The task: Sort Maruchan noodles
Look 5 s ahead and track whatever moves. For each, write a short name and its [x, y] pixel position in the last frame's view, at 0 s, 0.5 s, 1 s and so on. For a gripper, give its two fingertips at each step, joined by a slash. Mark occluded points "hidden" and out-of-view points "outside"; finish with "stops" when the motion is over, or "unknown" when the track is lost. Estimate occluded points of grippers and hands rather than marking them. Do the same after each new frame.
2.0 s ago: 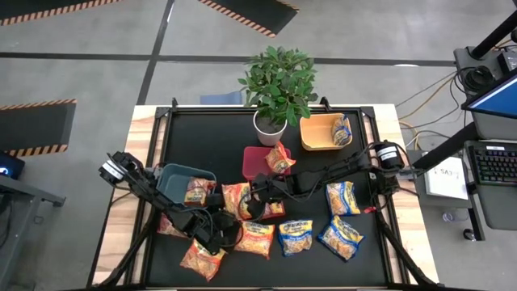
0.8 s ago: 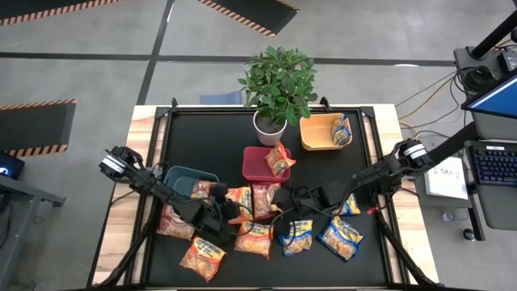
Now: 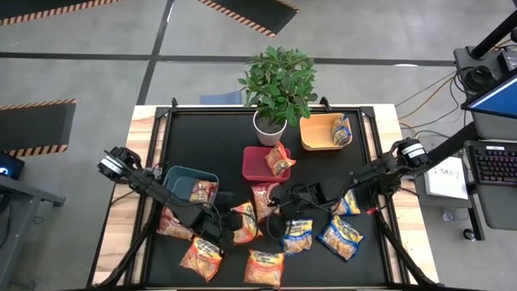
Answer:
orange noodle packet: [245, 222] [245, 222] [243, 220] [240, 216] [239, 215] [241, 216] [239, 216] [238, 216] [236, 217] stops
orange noodle packet: [264, 268] [264, 268] [266, 260] [269, 246] [268, 238] stops
blue noodle packet: [296, 237] [297, 237] [300, 235] [305, 231] [308, 228] stops
left gripper: [240, 216]/[242, 221] [240, 224]/[243, 229] [245, 228]/[248, 234] [255, 231]/[257, 236] [247, 232]/[250, 237] [231, 224]/[239, 232] [224, 218]/[234, 228] [218, 216]/[232, 227] [211, 215]/[229, 226] [205, 214]/[226, 226] [202, 215]/[224, 226]
right gripper: [267, 205]/[267, 200] [266, 212]/[266, 207] [270, 221]/[270, 216] [278, 234]/[278, 228] [280, 231]/[280, 224] [264, 211]/[265, 203] [253, 206]/[253, 196] [246, 209]/[247, 196] [241, 214]/[243, 199] [239, 217]/[241, 200] [238, 217]/[240, 200]

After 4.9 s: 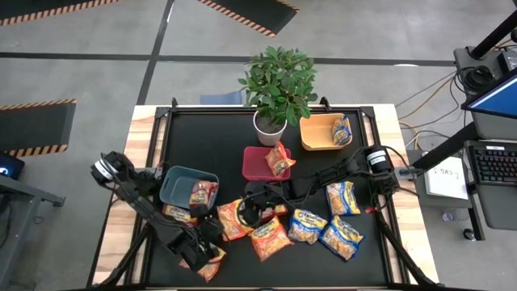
orange noodle packet: [234, 219] [235, 218] [236, 218] [237, 217] [237, 215] [236, 215] [231, 216] [229, 215] [230, 215] [240, 197] [253, 174]
left gripper: [202, 215]/[224, 226] [202, 215]/[224, 226] [203, 216]/[225, 226] [203, 216]/[227, 226] [200, 215]/[224, 224] [200, 215]/[224, 224] [199, 216]/[223, 225] [199, 216]/[223, 226] [197, 215]/[221, 225] [190, 204]/[215, 212] [181, 192]/[209, 195]
right gripper: [238, 217]/[240, 200] [239, 217]/[240, 200] [239, 217]/[240, 200] [240, 217]/[241, 200] [241, 215]/[239, 198] [241, 216]/[238, 199] [235, 217]/[233, 208] [234, 216]/[233, 211] [236, 215]/[235, 211] [244, 200]/[245, 196] [255, 180]/[257, 177]

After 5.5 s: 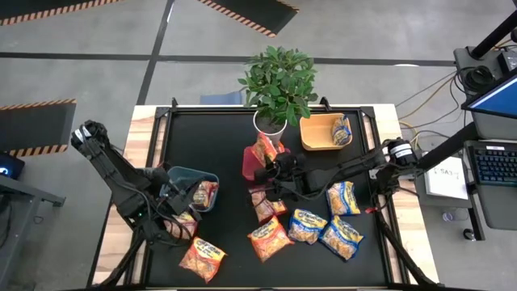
left gripper: [173, 179]/[202, 179] [173, 175]/[201, 171] [174, 171]/[200, 166] [174, 171]/[200, 166] [176, 172]/[202, 170] [191, 185]/[212, 189] [217, 202]/[231, 207] [241, 202]/[249, 220] [256, 196]/[257, 220] [258, 194]/[258, 217] [259, 198]/[261, 213]
right gripper: [266, 161]/[270, 158] [266, 165]/[271, 162] [266, 170]/[273, 165] [262, 173]/[278, 163] [264, 179]/[279, 166] [270, 196]/[277, 179] [277, 206]/[278, 189] [281, 210]/[281, 193] stops

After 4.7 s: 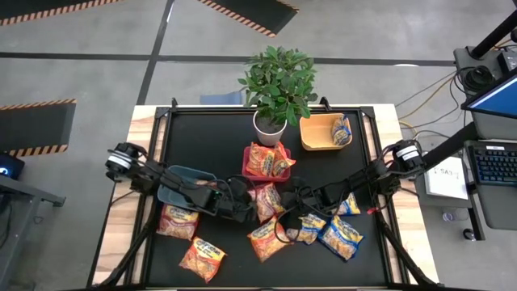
dark red noodle packet: [267, 201] [267, 201] [269, 202] [270, 203] [248, 189] [221, 176] [194, 171] [188, 171] [194, 178] [191, 181] [191, 182]
left gripper: [256, 194]/[258, 217] [262, 201]/[263, 211] [263, 203]/[264, 210] [264, 204]/[266, 208] [239, 194]/[242, 197] [212, 184]/[215, 187] [190, 178]/[194, 181] [185, 178]/[189, 181] [191, 184]/[195, 186] stops
right gripper: [281, 213]/[281, 195] [281, 213]/[281, 195] [283, 211]/[283, 193] [286, 210]/[285, 192] [290, 207]/[287, 191] [292, 206]/[288, 191] [291, 209]/[286, 193] stops

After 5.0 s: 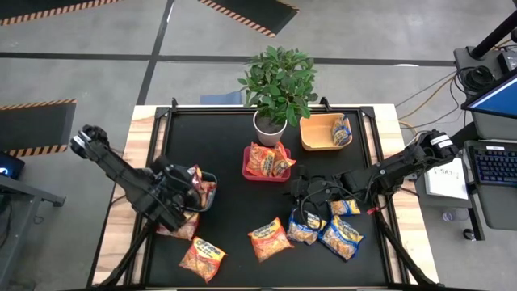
dark red noodle packet: [191, 182] [195, 186] [198, 190] stops
blue noodle packet: [305, 227] [305, 227] [305, 227] [305, 227] [305, 228] [304, 227] [300, 224] [288, 202] [286, 197] stops
left gripper: [191, 188]/[195, 190] [195, 189]/[199, 193] [199, 190]/[204, 197] [202, 185]/[210, 205] [212, 194]/[226, 209] [215, 193]/[233, 205] [216, 192]/[236, 203] [218, 191]/[238, 201] [223, 192]/[241, 207] [239, 192]/[252, 211] [259, 191]/[267, 212]
right gripper: [289, 210]/[284, 194] [289, 210]/[284, 194] [289, 210]/[284, 194] [289, 210]/[284, 194] [293, 216]/[289, 203] [301, 225]/[296, 215] [295, 227]/[291, 219] [287, 205]/[286, 198] [295, 202]/[293, 189] [303, 200]/[300, 182] [305, 201]/[301, 181]

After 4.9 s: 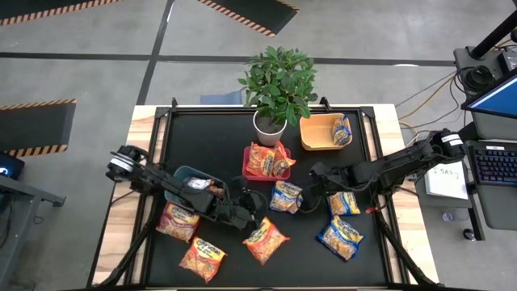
blue noodle packet: [286, 197] [287, 197] [285, 197] [282, 196] [281, 196] [288, 182] [294, 168] [336, 127] [338, 128] [335, 129] [328, 130]
left gripper: [255, 192]/[265, 213] [271, 191]/[273, 211] [275, 193]/[275, 210] [274, 193]/[274, 210] [271, 192]/[273, 210] [259, 190]/[265, 203] [246, 188]/[257, 196] [235, 171]/[245, 173] stops
right gripper: [306, 200]/[301, 180] [302, 205]/[297, 185] [289, 203]/[294, 192] [285, 200]/[290, 194] [286, 198]/[288, 195] [296, 186]/[297, 183] [306, 174]/[307, 171] [334, 138]/[338, 137] [335, 137]/[338, 136] [331, 137]/[335, 136] [324, 136]/[340, 134]

